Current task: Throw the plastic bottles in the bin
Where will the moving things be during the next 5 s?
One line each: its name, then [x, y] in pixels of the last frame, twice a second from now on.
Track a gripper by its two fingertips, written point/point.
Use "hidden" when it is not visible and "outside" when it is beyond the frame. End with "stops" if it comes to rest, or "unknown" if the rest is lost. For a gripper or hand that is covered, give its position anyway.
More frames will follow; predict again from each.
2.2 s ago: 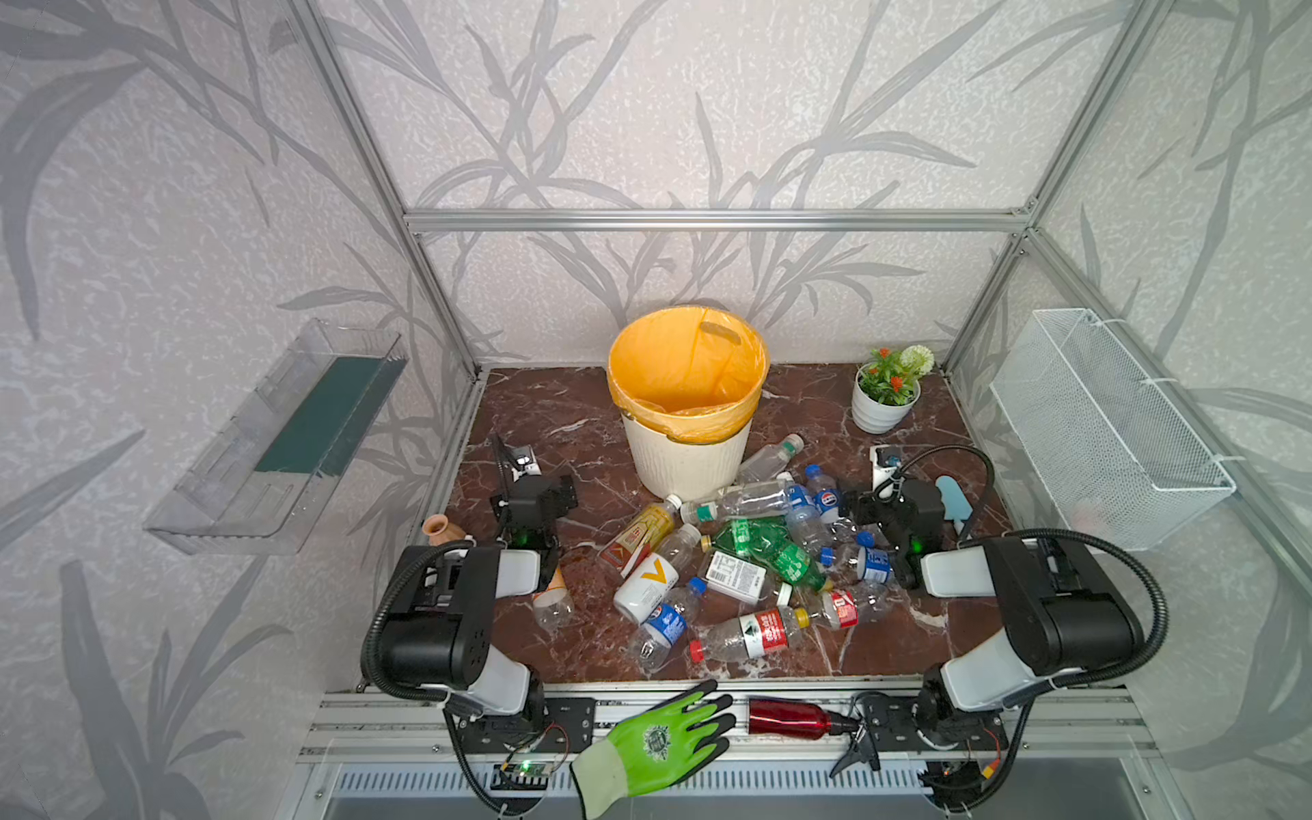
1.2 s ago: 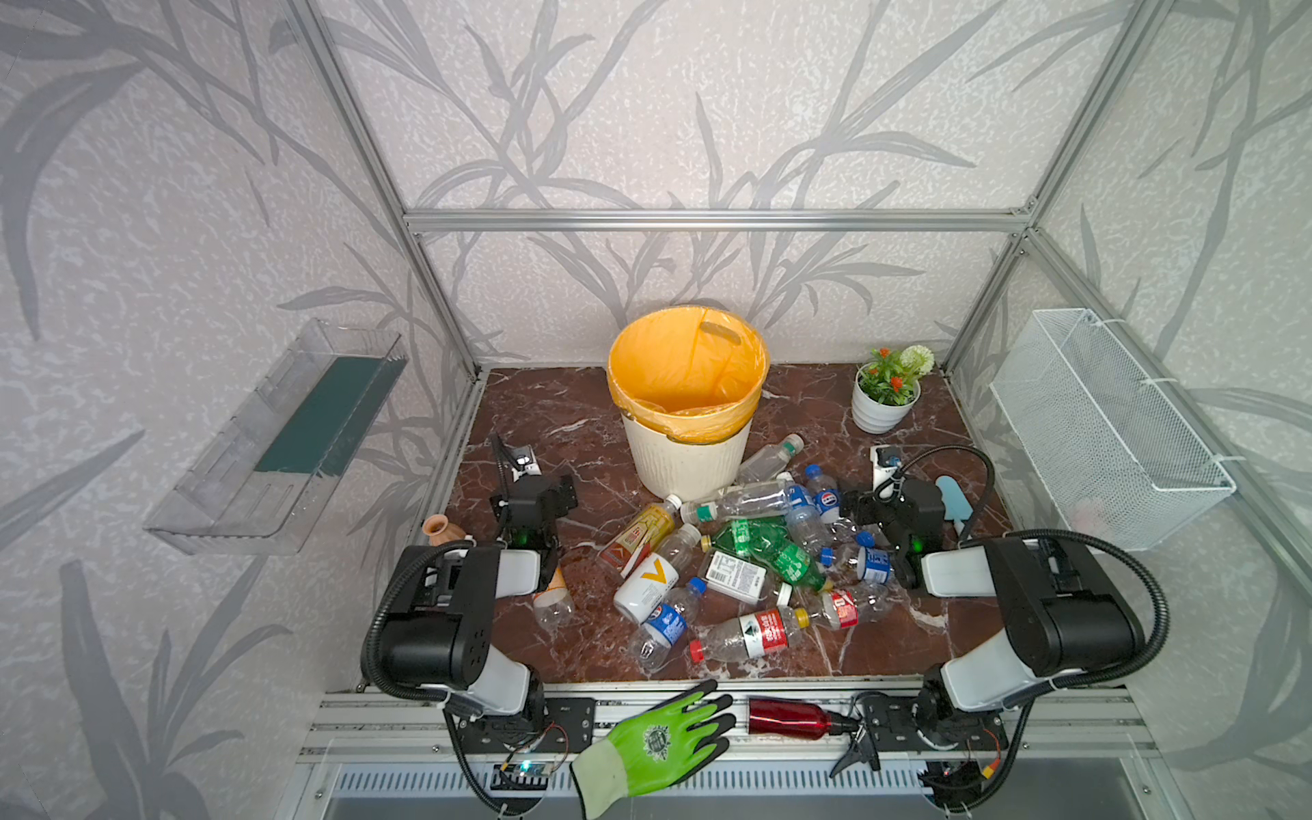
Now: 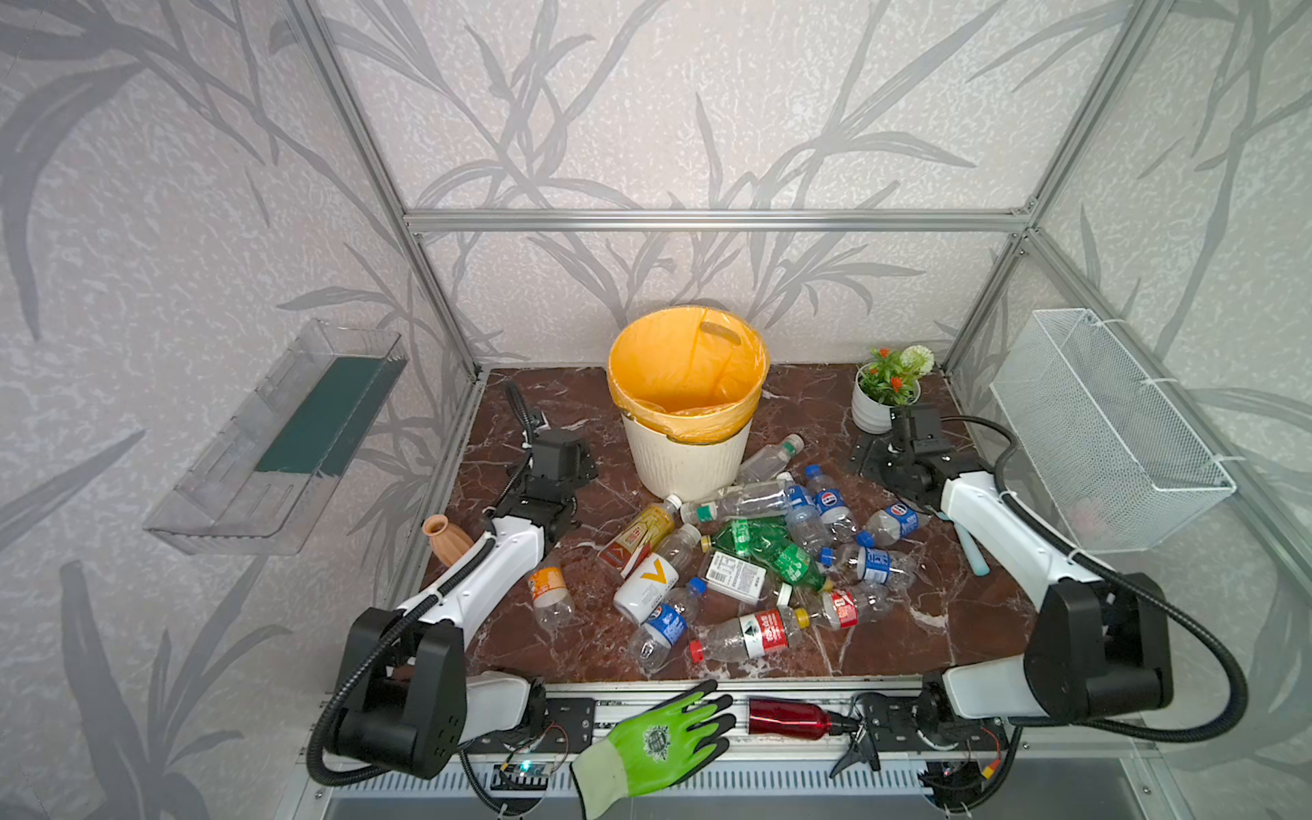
small clear bottle with blue label: [892, 523] [892, 523] [891, 522] [890, 518] [889, 513] [888, 515] [895, 485] [911, 385] hidden hidden hidden
robot's left gripper: [528, 462]/[574, 446] [534, 457]/[581, 443] [538, 460]/[585, 447] [538, 459]/[585, 448] [538, 455]/[584, 440] [538, 457]/[584, 442] [536, 459]/[583, 443] [516, 463]/[566, 439] [506, 480]/[557, 455] [485, 501]/[537, 471] [481, 533]/[531, 500]
robot's right gripper: [852, 457]/[898, 478] [887, 507]/[935, 536] [877, 512]/[921, 541] [878, 502]/[905, 522] [896, 448]/[931, 471] [871, 499]/[906, 519] [882, 487]/[903, 499] [896, 365]/[913, 375] [705, 277]/[739, 279] [741, 316]/[787, 313] [813, 439]/[855, 450]

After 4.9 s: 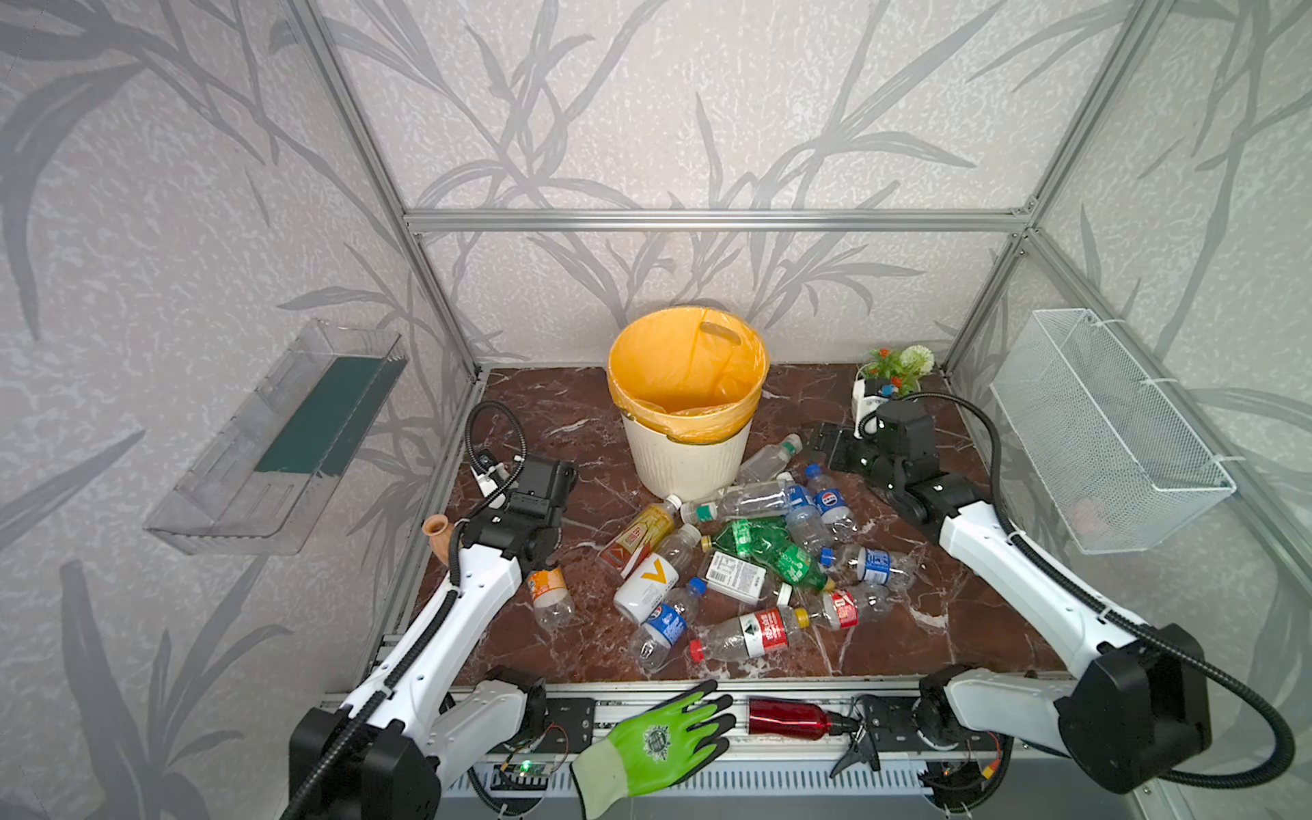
clear bottle with orange label: [547, 586] [547, 586] [556, 583] [559, 538] [539, 396] [638, 360] hidden hidden hidden hidden hidden
robot's left gripper: [481, 527]/[532, 494] [509, 576]/[549, 548] [536, 588]/[564, 568] [545, 564]/[568, 547] [497, 388]/[524, 370] [639, 306]/[673, 299] [610, 323]/[666, 317] [628, 379]/[684, 385] [633, 483]/[683, 498] [640, 561]/[677, 577] [649, 601]/[681, 616]
robot's right gripper: [802, 426]/[844, 434] [853, 448]/[893, 467] [859, 450]/[898, 472] [863, 450]/[901, 474] [876, 454]/[914, 479] [880, 454]/[916, 480] [882, 461]/[919, 488] [881, 485]/[918, 515] [880, 499]/[918, 528] [878, 516]/[915, 543] [873, 521]/[910, 548]

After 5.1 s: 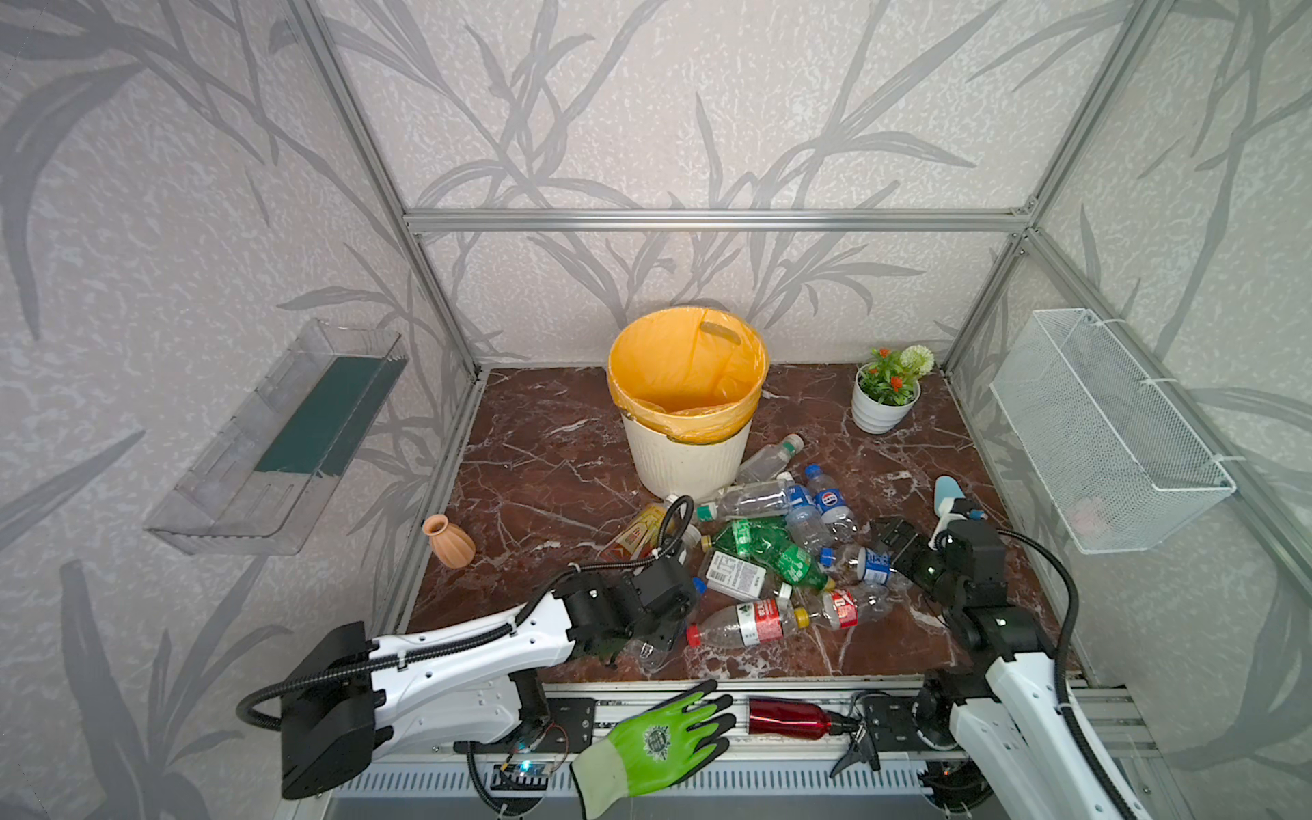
clear bottle with blue label and cap: [666, 625] [666, 625] [666, 625] [660, 574] [646, 446] [638, 369] hidden hidden hidden hidden hidden
robot's left gripper: [650, 604]/[682, 619] [653, 613]/[685, 629] [655, 617]/[682, 632] [664, 609]/[685, 621] [629, 474]/[656, 489] [657, 314]/[703, 325] [630, 356]/[689, 375] [643, 501]/[687, 522] [640, 558]/[678, 575] [645, 571]/[679, 587] [653, 570]/[683, 585]

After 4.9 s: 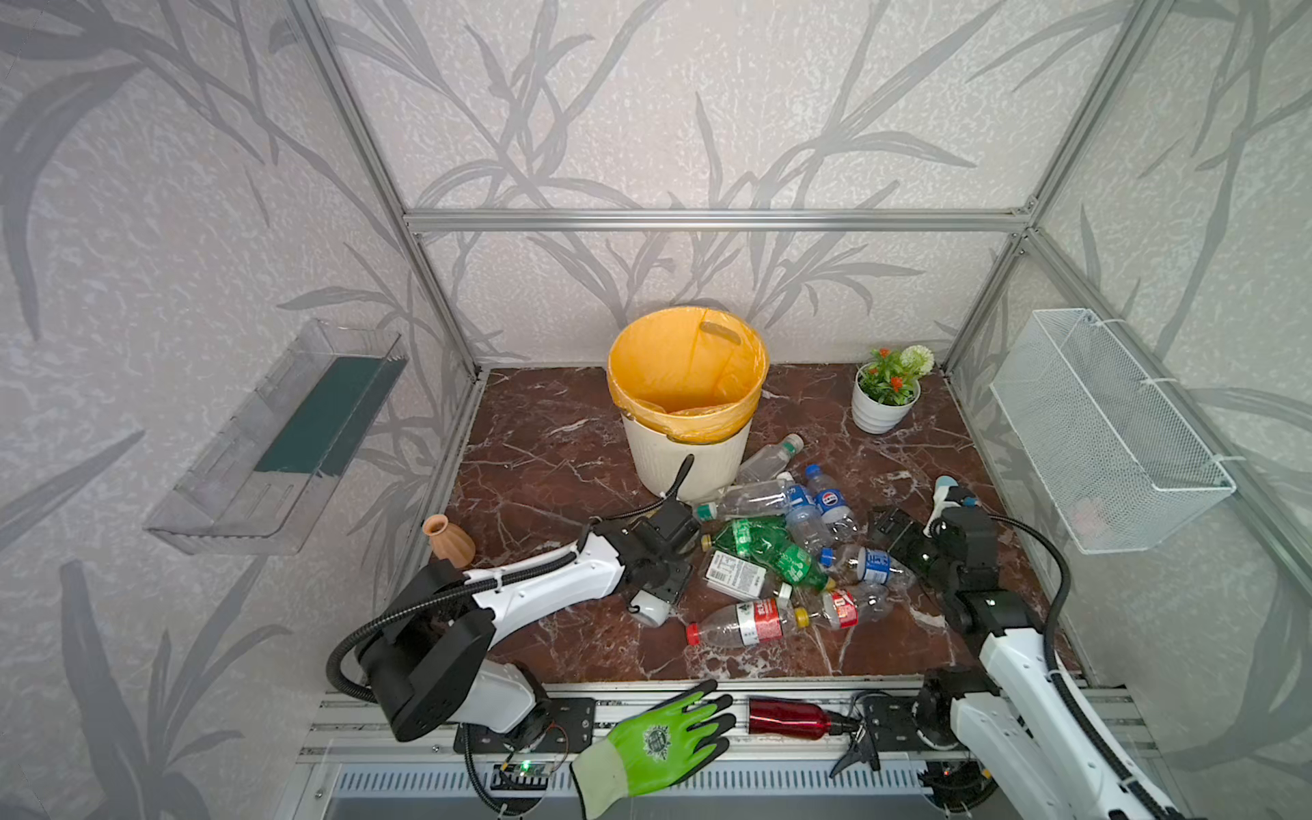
white-label bottle with yellow V: [664, 578] [666, 576] [646, 526] [635, 426] [653, 335] [672, 367] [691, 399] stops
yellow tea bottle with white cap: [640, 535] [640, 535] [640, 535] [640, 535] [640, 535] [640, 535] [640, 535] [641, 537] [643, 537] [638, 531] [605, 504]
robot's left gripper: [652, 570]/[682, 585] [659, 571]/[681, 582] [659, 548]/[682, 558] [601, 433]/[630, 447] [660, 315]/[710, 331] [620, 348]/[680, 368] [615, 487]/[663, 500] [620, 531]/[663, 544] [630, 540]/[659, 549] [629, 538]/[655, 543] [592, 511]/[619, 515]

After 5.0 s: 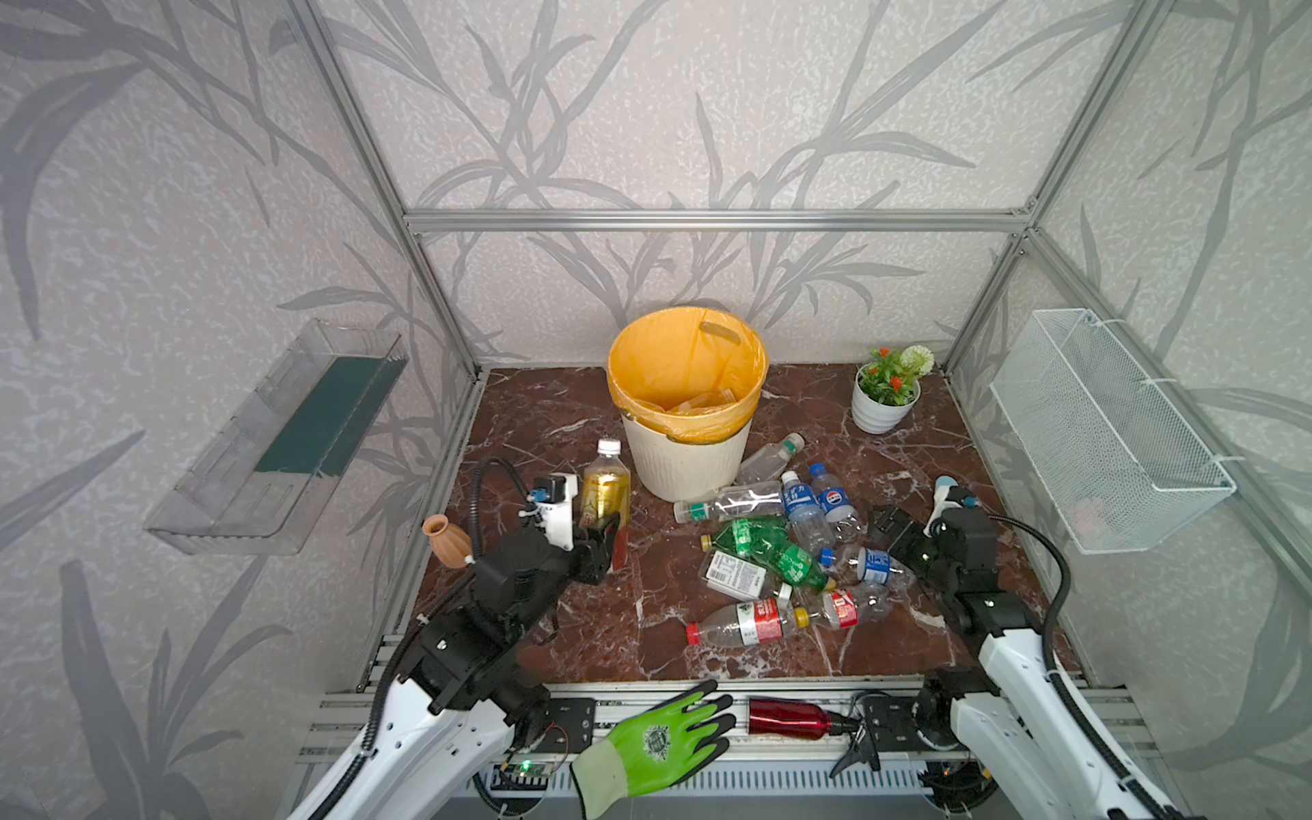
yellow tea bottle with white cap: [605, 504] [576, 373] [685, 402] [707, 408] stops
clear bottle with red label and cap: [742, 625] [742, 625] [742, 625] [742, 625] [742, 625] [743, 626] [744, 627] [748, 636] [749, 638] [739, 601] [683, 439]
robot's left gripper: [592, 511]/[619, 515] [568, 379]/[604, 386] [655, 338]/[712, 353] [627, 370]/[687, 391] [691, 484]/[733, 518] [742, 576]/[767, 619] [749, 604]/[769, 643] [759, 614]/[776, 651] [753, 622]/[768, 656] [765, 594]/[779, 624] [662, 406]/[693, 426]

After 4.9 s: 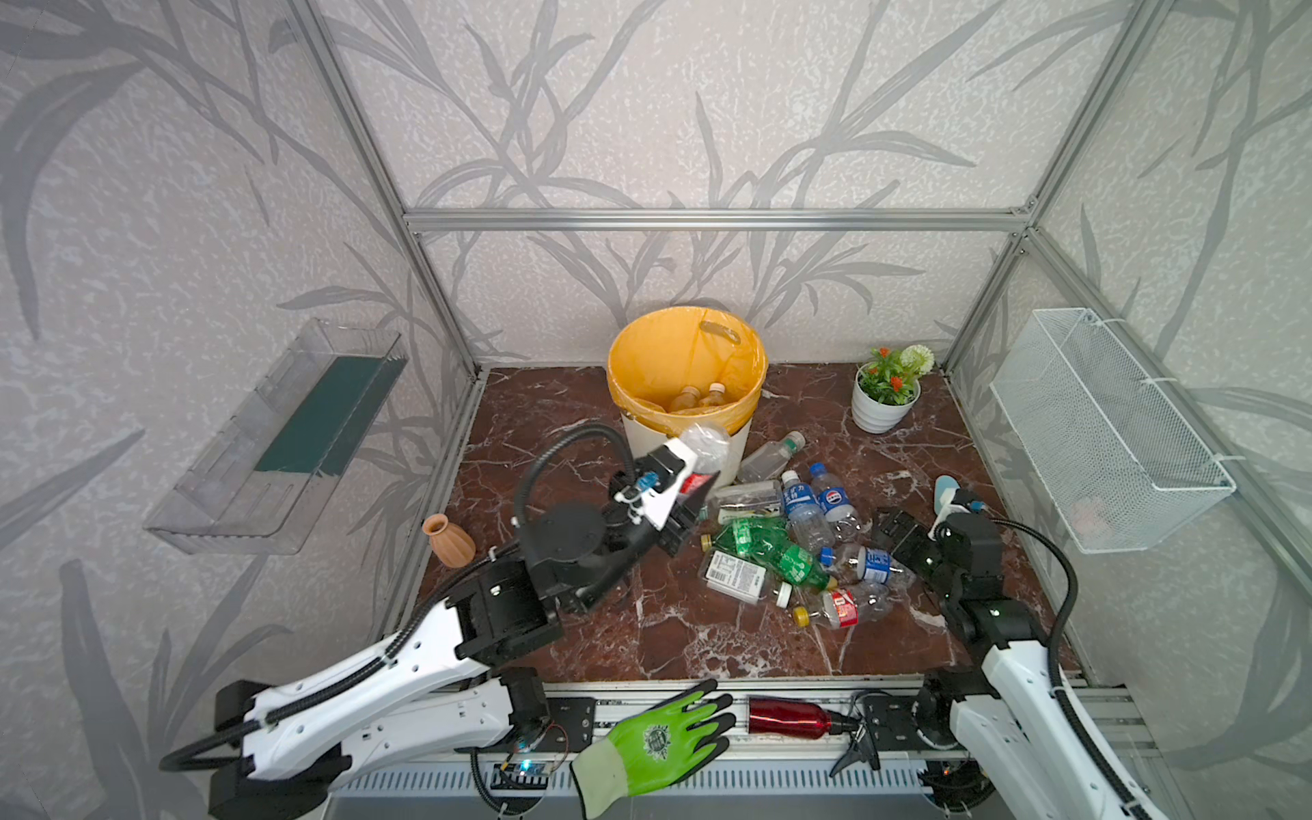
clear bottle with red label and cap: [685, 471] [676, 307] [693, 377] stops
robot's left gripper: [692, 449]/[719, 473] [660, 276]/[709, 292] [647, 307]/[705, 327] [646, 387]/[699, 409] [640, 462]/[690, 479] [601, 483]/[655, 484] [562, 509]/[613, 494] [559, 516]/[610, 501] stops
robot's right gripper: [876, 510]/[913, 537] [874, 510]/[912, 536] [879, 510]/[919, 536] [879, 516]/[918, 545] [866, 518]/[901, 540] [793, 523]/[831, 515] [720, 569]/[746, 537] [718, 590]/[741, 558] [716, 591]/[739, 562] [709, 599]/[732, 565] [710, 605]/[732, 569]

